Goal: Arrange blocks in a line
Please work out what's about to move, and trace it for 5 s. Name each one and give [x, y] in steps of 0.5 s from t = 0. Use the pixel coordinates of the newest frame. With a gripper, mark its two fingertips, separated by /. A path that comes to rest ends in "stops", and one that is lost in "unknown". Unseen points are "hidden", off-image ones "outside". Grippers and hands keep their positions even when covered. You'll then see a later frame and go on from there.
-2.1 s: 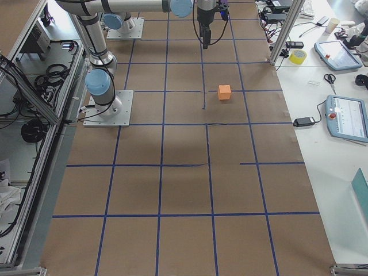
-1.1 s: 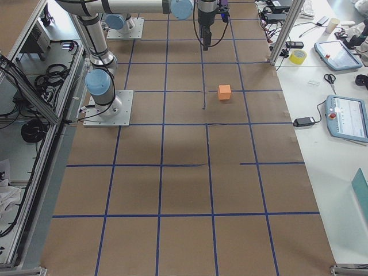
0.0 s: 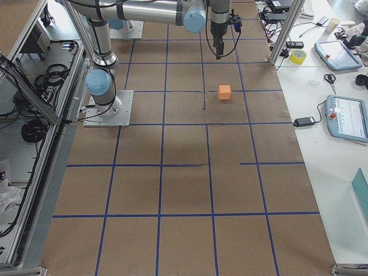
orange block: [224, 92] [224, 92] [224, 92] [224, 91] [225, 89] [224, 82] [221, 61] [220, 54] stops
robot's right gripper: [216, 48]/[219, 59] [233, 71]/[236, 82] [230, 82]/[233, 93] [227, 86]/[230, 98] [227, 89]/[229, 97] [228, 80]/[230, 86] [227, 56]/[227, 62] [224, 49]/[223, 55] [223, 51]/[224, 56] [222, 53]/[223, 59] [224, 49]/[226, 58]

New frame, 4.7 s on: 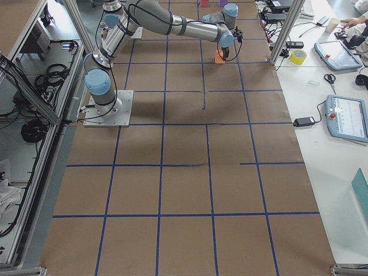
orange block: [220, 56] [220, 56] [220, 56] [220, 56] [220, 56] [220, 56] [220, 56] [220, 56] [221, 51] [223, 40] hidden
robot's left gripper: outside outside [197, 8]/[200, 14] [209, 23]/[212, 29] [215, 38]/[218, 45] [218, 46]/[222, 54] [219, 50]/[222, 58] [219, 52]/[222, 60] [219, 54]/[221, 59] [222, 40]/[224, 45] [223, 16]/[225, 20]
robot's right gripper: [223, 54]/[224, 60] [225, 46]/[227, 56] [231, 48]/[232, 58] [223, 39]/[226, 51] [206, 40]/[208, 52] stops

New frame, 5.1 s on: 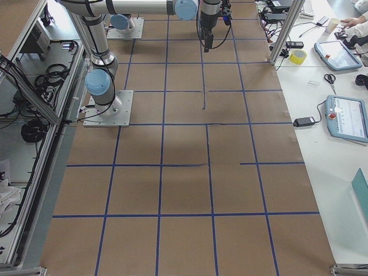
robot's left gripper: [222, 12]/[224, 16] [220, 0]/[221, 4] outside outside outside outside outside/[214, 0] [213, 0]/[214, 3] stops

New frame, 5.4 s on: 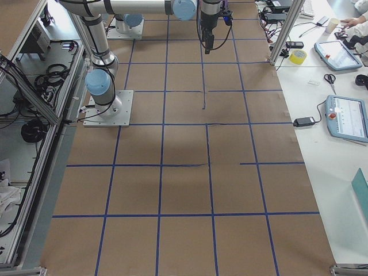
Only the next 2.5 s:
robot's left gripper: [214, 1]/[215, 4] [215, 1]/[215, 4] outside/[217, 3] outside outside outside

